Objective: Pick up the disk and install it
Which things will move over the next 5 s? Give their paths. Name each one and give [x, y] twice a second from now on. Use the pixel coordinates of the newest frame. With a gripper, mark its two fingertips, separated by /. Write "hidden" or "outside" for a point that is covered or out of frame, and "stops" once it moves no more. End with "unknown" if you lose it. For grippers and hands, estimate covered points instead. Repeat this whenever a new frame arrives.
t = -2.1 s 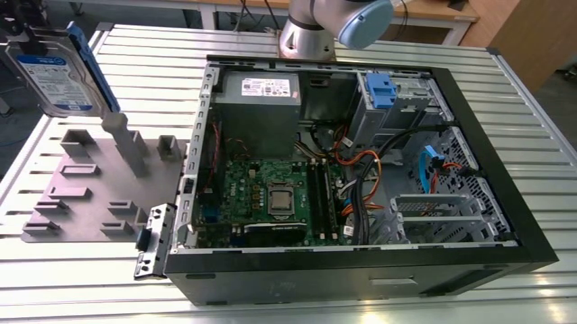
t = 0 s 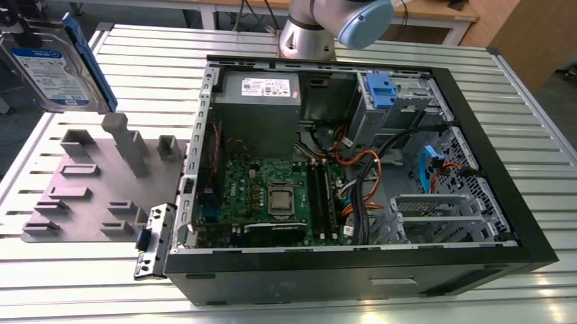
hard disk in blue caddy: [56, 67] [53, 62] [50, 57] [48, 55] [48, 54] [47, 52] [45, 49] [43, 44] [40, 40] stops
gripper: [51, 44]/[42, 56] [47, 38]/[38, 50] [43, 32]/[34, 44] [42, 30]/[33, 42] [42, 30]/[33, 42] [41, 29]/[32, 41] [38, 25]/[29, 36] [35, 19]/[25, 30] [31, 13]/[21, 24] stops

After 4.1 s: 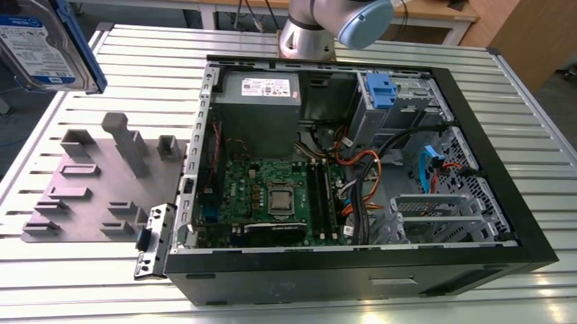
hard disk in blue caddy: [40, 39] [40, 39] [39, 37] [37, 35] [34, 29] [31, 23] [28, 20] [25, 14] stops
gripper: [31, 13]/[21, 24] [31, 12]/[21, 24] [31, 12]/[21, 24] [28, 7]/[17, 19] outside/[12, 11] outside/[7, 3] outside outside outside stops

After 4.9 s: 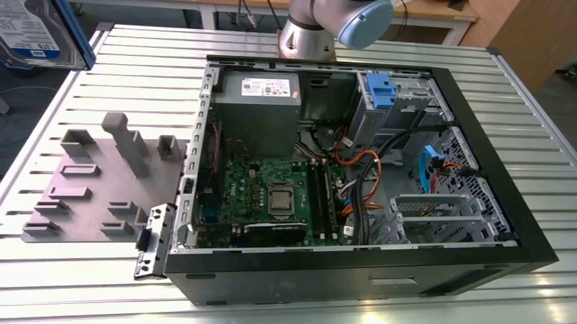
hard disk in blue caddy: [23, 11] [26, 11] [28, 11] [29, 11] [30, 11] [32, 11] [36, 11] [41, 11] [45, 12] [52, 12] [59, 13]

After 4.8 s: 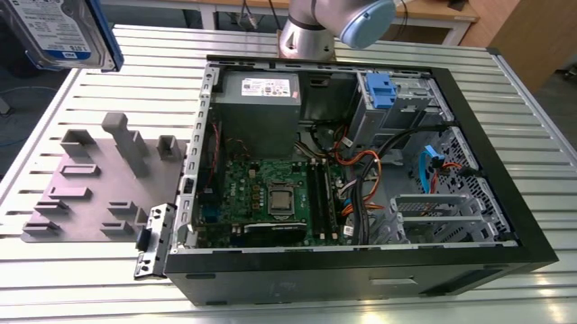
hard disk in blue caddy: [56, 13] [64, 13] [72, 14] [80, 15] [88, 15] [95, 16] [99, 16] [100, 16] [101, 16] [105, 16] [110, 17]

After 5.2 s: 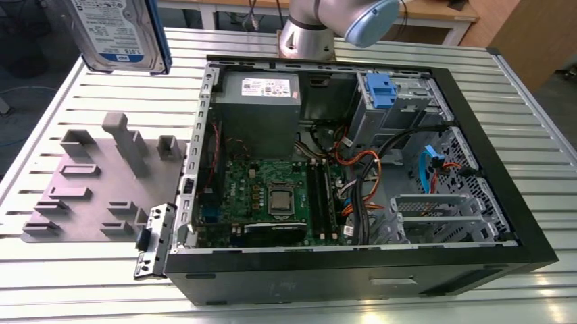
hard disk in blue caddy: [113, 17] [119, 18] [127, 18] [135, 19] [145, 19] [156, 20] [167, 21] [179, 22] [189, 22] [200, 23] [211, 24]
gripper: outside outside outside outside outside outside outside outside outside outside outside/[213, 0]

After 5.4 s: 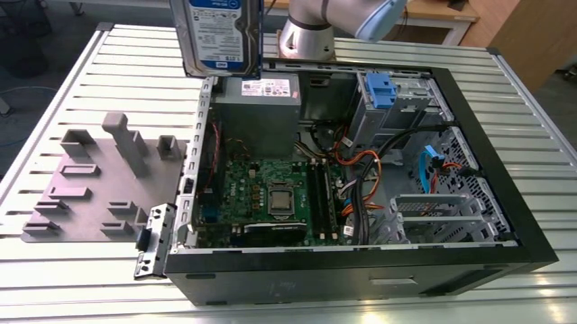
hard disk in blue caddy: [219, 24] [229, 25] [237, 26] [245, 26] [254, 27] [263, 28] [272, 28] [281, 29] [289, 30] [298, 31] [305, 31]
gripper: outside/[221, 1] outside/[231, 2] outside/[240, 3] outside/[250, 3] outside/[259, 4] outside/[268, 5] outside/[278, 6] outside/[287, 7] outside/[296, 7] outside/[305, 8] outside/[313, 9]

